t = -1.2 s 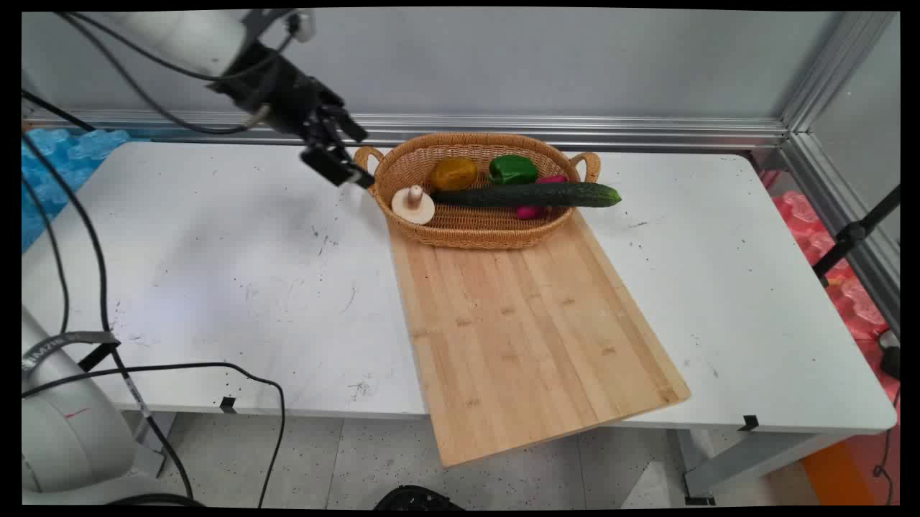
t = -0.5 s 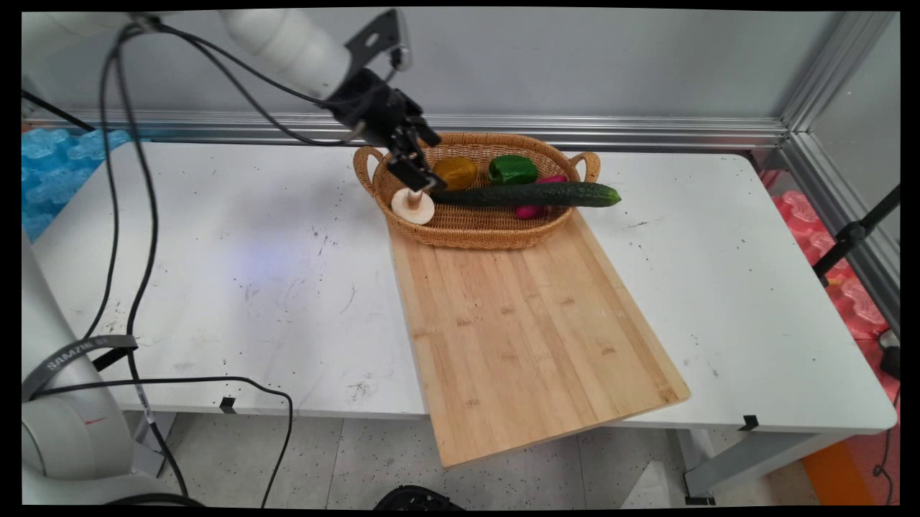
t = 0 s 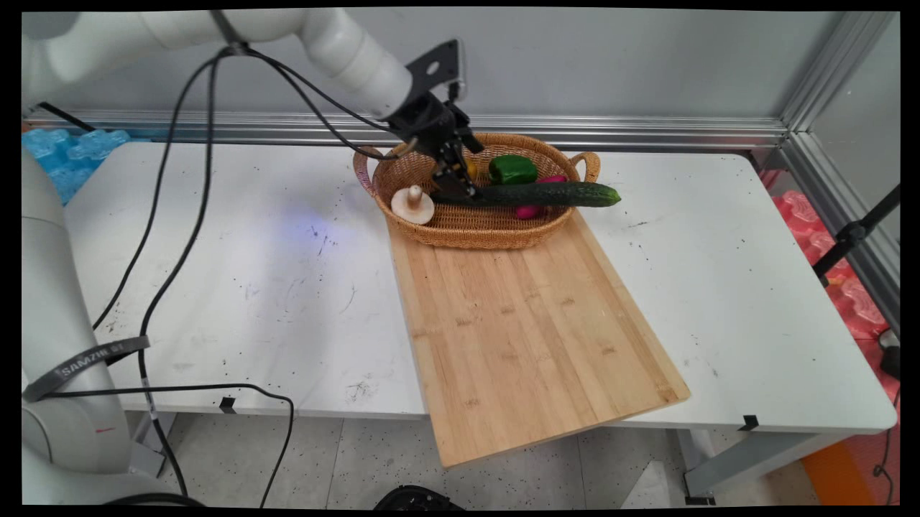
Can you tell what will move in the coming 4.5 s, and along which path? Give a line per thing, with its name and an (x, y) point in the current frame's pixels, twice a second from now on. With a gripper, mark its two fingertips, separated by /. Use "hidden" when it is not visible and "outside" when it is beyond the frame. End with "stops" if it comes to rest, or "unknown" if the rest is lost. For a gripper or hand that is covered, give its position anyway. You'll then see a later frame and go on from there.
green cucumber: (532, 195) (532, 195) (532, 195) (535, 197) (539, 181) (551, 149) (561, 151) (557, 178) (531, 231) (516, 269)
black robot gripper: (476, 197)/(480, 149) (488, 206)/(495, 163) (500, 216)/(510, 176) (512, 212)/(514, 190) (519, 196)/(520, 173) (529, 168)/(528, 147) (537, 173)/(536, 148) (530, 200)/(531, 173) (507, 250)/(509, 224) (495, 285)/(496, 261)

